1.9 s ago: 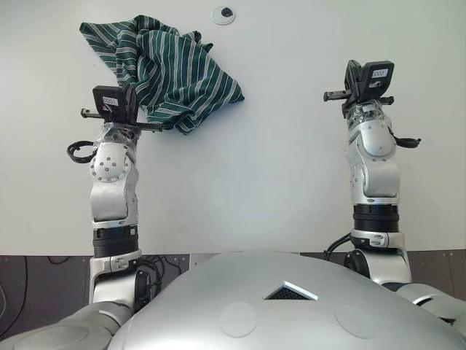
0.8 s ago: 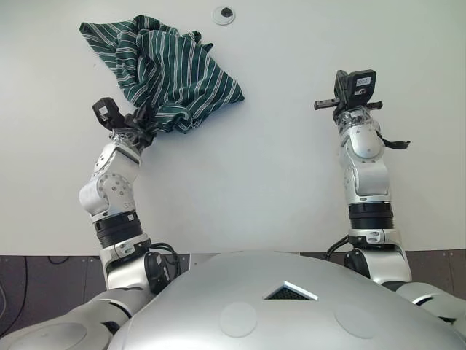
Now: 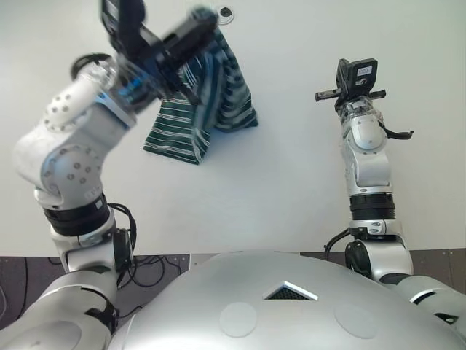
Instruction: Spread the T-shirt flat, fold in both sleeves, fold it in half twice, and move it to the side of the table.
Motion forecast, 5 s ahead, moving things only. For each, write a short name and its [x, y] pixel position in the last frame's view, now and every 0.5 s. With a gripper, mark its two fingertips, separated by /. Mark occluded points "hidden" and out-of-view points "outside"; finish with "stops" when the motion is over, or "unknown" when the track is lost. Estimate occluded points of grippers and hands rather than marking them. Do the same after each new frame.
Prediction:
green striped T-shirt: [205, 92] [211, 109] [211, 109] [212, 109] [214, 97] [216, 85] [215, 85] [215, 85] [223, 61] [237, 22] [241, 14]
left gripper: [210, 14]/[216, 21] [200, 138]/[208, 148] [155, 146]/[163, 161] [167, 142]/[170, 149] outside outside outside outside outside outside outside
right gripper: [341, 60]/[345, 60] [343, 61]/[347, 61] [350, 65]/[355, 65] [350, 62]/[355, 62] [348, 43]/[353, 44] [302, 41]/[303, 48] [233, 68]/[227, 82] [228, 80]/[226, 86] outside outside outside

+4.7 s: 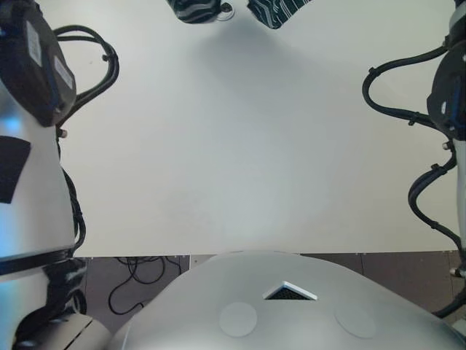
green striped T-shirt: [242, 6] [240, 20] [239, 34] [253, 142] [252, 144] [252, 144] [252, 144] [248, 142] [241, 139] [233, 135] [229, 133]
left gripper: outside outside [116, 0]/[119, 0] [167, 207]/[167, 212] [131, 144]/[137, 154] [184, 85]/[193, 93] [202, 98]/[204, 102] [189, 94]/[191, 99] [162, 94]/[164, 99] [136, 93]/[137, 100] [150, 86]/[152, 92]
right gripper: outside outside [349, 25]/[349, 33] [309, 205]/[309, 211] [320, 180]/[320, 191] [281, 94]/[280, 98] [260, 97]/[258, 101] stops

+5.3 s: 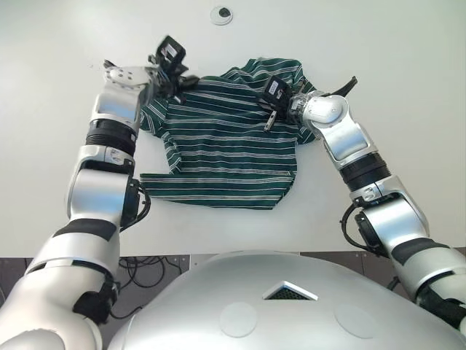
green striped T-shirt: [229, 133] [228, 133] [229, 135] [231, 138] [232, 138] [230, 133] [228, 129] [228, 129] [229, 131] [229, 122] [229, 111]
left gripper: [196, 77]/[199, 80] [195, 79]/[198, 83] [198, 90]/[200, 95] [203, 107]/[205, 112] [209, 112]/[211, 117] [215, 99]/[216, 103] [221, 86]/[222, 90] [218, 72]/[219, 77] [195, 65]/[197, 70] [174, 72]/[177, 77] [183, 100]/[184, 103]
right gripper: [258, 100]/[256, 104] [255, 100]/[254, 104] [258, 99]/[256, 103] [265, 97]/[263, 101] [264, 101]/[262, 105] [251, 114]/[249, 118] [238, 126]/[237, 130] [233, 139]/[233, 143] [246, 127]/[245, 131] [265, 92]/[264, 95] [270, 88]/[268, 92]

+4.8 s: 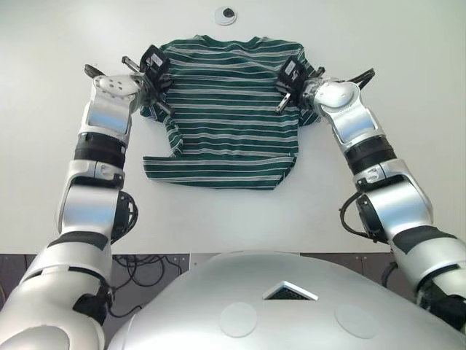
green striped T-shirt: [229, 109] [228, 113] [227, 117] [229, 116] [231, 113] [230, 114] [230, 118] [233, 119] [236, 120] stops
left gripper: [170, 80]/[172, 84] [201, 129]/[202, 133] [231, 178]/[231, 182] [230, 177]/[230, 182] [220, 163]/[220, 169] [227, 112]/[229, 115] [250, 104]/[252, 108] [248, 111]/[249, 115] [240, 138]/[241, 142] [232, 166]/[233, 170] [153, 102]/[157, 109]
right gripper: [277, 85]/[276, 88] [258, 94]/[257, 98] [238, 103]/[238, 107] [243, 100]/[242, 104] [254, 95]/[253, 98] [256, 130]/[257, 135] [265, 165]/[267, 170] [287, 174]/[289, 179] [294, 122]/[294, 127] [301, 71]/[299, 74] [301, 77]/[299, 80]

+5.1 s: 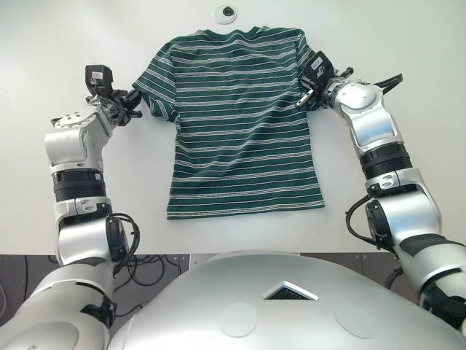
left gripper: [138, 90]/[141, 97] [144, 84]/[147, 89] [174, 62]/[177, 66] [208, 66]/[210, 71] [192, 54]/[198, 59] [180, 48]/[189, 52] [186, 63]/[193, 66] [174, 104]/[182, 117] [169, 140]/[174, 161] [174, 142]/[175, 167] [169, 155]/[168, 178]
right gripper: [301, 78]/[299, 82] [308, 72]/[306, 76] [315, 66]/[313, 71] [322, 61]/[322, 74] [328, 56]/[327, 64] [321, 52]/[321, 58] [269, 53]/[267, 59] [308, 91]/[301, 105] [349, 95]/[338, 109] [332, 79]/[323, 91] [323, 114]/[319, 127]

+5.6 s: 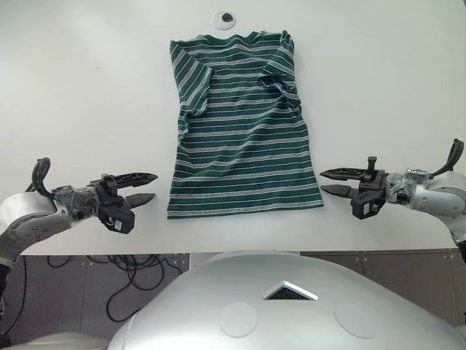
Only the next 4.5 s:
green striped T-shirt: [241, 126] [240, 126] [238, 138] [237, 147] [237, 124] [238, 102] [238, 97] [231, 110] [236, 106] [236, 106]
left gripper: [158, 176]/[156, 195] [175, 186]/[174, 195] [180, 203]/[179, 207] [166, 192]/[168, 196] [154, 117]/[162, 121] [142, 42]/[156, 46] [229, 114]/[230, 119] [204, 85]/[205, 90] [173, 87]/[177, 96] [181, 141]/[182, 157]
right gripper: [320, 174]/[320, 187] [311, 184]/[312, 192] [306, 204]/[307, 208] [309, 196]/[308, 201] [314, 123]/[309, 128] [320, 50]/[310, 55] [281, 74]/[280, 78] [264, 147]/[264, 151] [289, 112]/[286, 125] [298, 139]/[296, 158]

